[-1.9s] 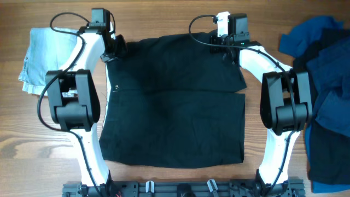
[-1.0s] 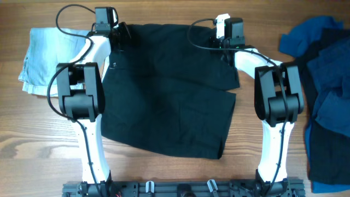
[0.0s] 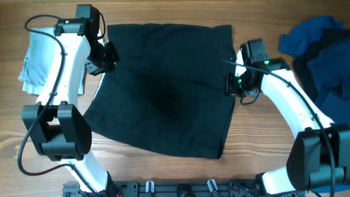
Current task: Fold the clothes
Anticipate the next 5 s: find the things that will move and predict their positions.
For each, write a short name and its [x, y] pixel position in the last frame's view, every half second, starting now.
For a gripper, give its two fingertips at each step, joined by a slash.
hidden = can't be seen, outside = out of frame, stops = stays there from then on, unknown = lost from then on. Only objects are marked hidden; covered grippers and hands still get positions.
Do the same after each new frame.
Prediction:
black shorts: [165, 89] [174, 86] [183, 83] [187, 82] stops
robot's left gripper: [112, 69]/[112, 69] [108, 70]/[110, 69] [102, 77]/[102, 77] [98, 94]/[117, 84] [124, 120]/[143, 114] [121, 122]/[146, 113] [119, 141]/[144, 131] [119, 145]/[143, 135] [124, 139]/[140, 130] [116, 140]/[138, 129] [115, 140]/[137, 129]
robot's right gripper: [228, 92]/[228, 92] [224, 99]/[224, 99] [246, 81]/[246, 81] [247, 84]/[260, 89] [245, 129]/[261, 138] [240, 129]/[254, 140] [241, 137]/[252, 146] [239, 136]/[252, 147] [238, 136]/[253, 147] [239, 135]/[261, 151] [240, 134]/[258, 148]

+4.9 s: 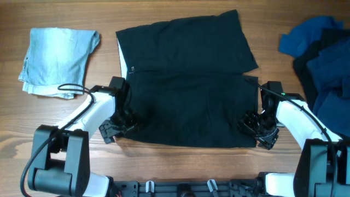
black shorts: [187, 82] [188, 83] [189, 84] [187, 70] [184, 57] [183, 50] [183, 50] [183, 50] [182, 54] [182, 60] [181, 67]
robot's left gripper: [115, 141]/[137, 130] [118, 138]/[135, 130] [128, 134]/[128, 134] [124, 106]/[124, 106] [113, 59]/[113, 59] [116, 45]/[116, 45] [117, 46]/[117, 46] [113, 43]/[113, 43] [110, 53]/[110, 52] [105, 76]/[105, 76] [105, 93]/[105, 93]
robot's right gripper: [240, 131]/[259, 146] [244, 140]/[247, 142] [245, 140]/[245, 140] [251, 109]/[252, 109] [257, 58]/[257, 58] [248, 48]/[249, 48] [244, 49]/[245, 49] [251, 53]/[252, 53] [255, 58]/[256, 58] [265, 71]/[266, 71] [264, 69]/[265, 69]

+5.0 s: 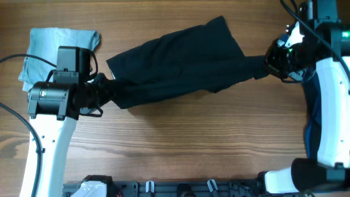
black shorts: [181, 67] [177, 68] [175, 70] [174, 69] stops
robot's left gripper: [105, 93]/[105, 93] [104, 84]/[104, 84] [101, 78]/[101, 77] [99, 74]/[99, 74] [75, 73]/[94, 55] [89, 58]/[89, 58] [107, 76]/[107, 76] [109, 75]/[109, 75] [109, 73]/[109, 73] [122, 60]/[122, 60] [116, 70]/[117, 69]
robot's right gripper: [264, 69]/[265, 69] [253, 68]/[253, 69] [248, 60]/[248, 60] [229, 45]/[230, 45] [213, 30]/[233, 38] [228, 40]/[228, 40] [209, 62]/[210, 62] [200, 63]/[200, 63] [190, 23]/[193, 22] [201, 26]/[201, 26] [231, 22]/[242, 18]

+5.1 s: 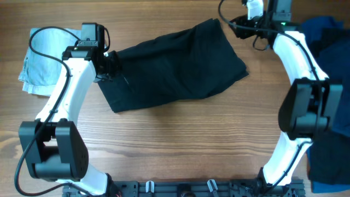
black shorts: [171, 68] [171, 68] [171, 68] [171, 68] [171, 68] [171, 68] [171, 68] [173, 67] [175, 66] [177, 64] [179, 62]
robot's left gripper: [112, 72]/[117, 70] [103, 75]/[117, 68] [103, 77]/[117, 70] [103, 79]/[117, 72] [103, 79]/[117, 72] [94, 75]/[110, 66] [87, 75]/[105, 65] stops
robot's right gripper: [229, 24]/[239, 20] [209, 29]/[217, 23] [205, 34]/[212, 30] [204, 30]/[215, 22] [204, 27]/[210, 23] [212, 20]/[212, 20] [216, 16]/[226, 12] [199, 28]/[209, 22] [204, 26]/[204, 26] [217, 13]/[217, 13] [216, 17]/[223, 15]

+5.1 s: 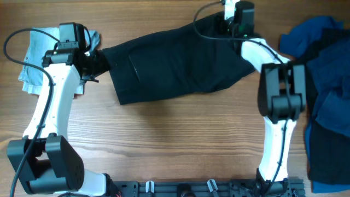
robot's left gripper: [89, 74]/[106, 65] [108, 54]/[108, 54] [118, 55]/[118, 55] [116, 48]/[116, 48] [110, 39]/[110, 39] [112, 41]/[112, 41] [117, 54]/[117, 54] [115, 53]/[115, 53] [99, 79]/[115, 68] [115, 105]/[130, 94] [120, 106]/[134, 91]
robot's right gripper: [214, 14]/[231, 10] [234, 47]/[234, 47] [225, 72]/[225, 72] [231, 81]/[231, 81] [242, 59]/[242, 59] [244, 71]/[244, 71] [214, 68]/[214, 67] [210, 93]/[210, 93] [213, 77]/[214, 77] [211, 68]/[211, 68] [207, 64]/[207, 63]

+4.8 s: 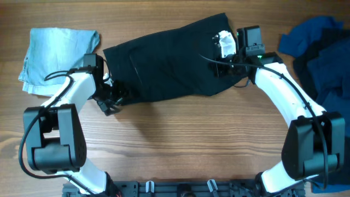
black shorts: [176, 62] [176, 62] [176, 62] [176, 62] [179, 64] [195, 74] stops
robot's left gripper: [119, 109]/[133, 97] [119, 102]/[134, 86] [120, 96]/[129, 86] [114, 95]/[132, 80] [101, 89]/[121, 74] [99, 85]/[120, 72] [113, 81]/[132, 71] [126, 70]/[141, 65] [124, 73]/[142, 68] [123, 77]/[140, 72] [125, 77]/[137, 74]
robot's right gripper: [209, 65]/[210, 64] [206, 64]/[208, 63] [187, 65]/[189, 65] [233, 54]/[235, 54] [239, 70]/[239, 70] [248, 95]/[249, 95] [201, 52]/[202, 52] [186, 65]/[186, 65] [187, 68]/[187, 68] stops

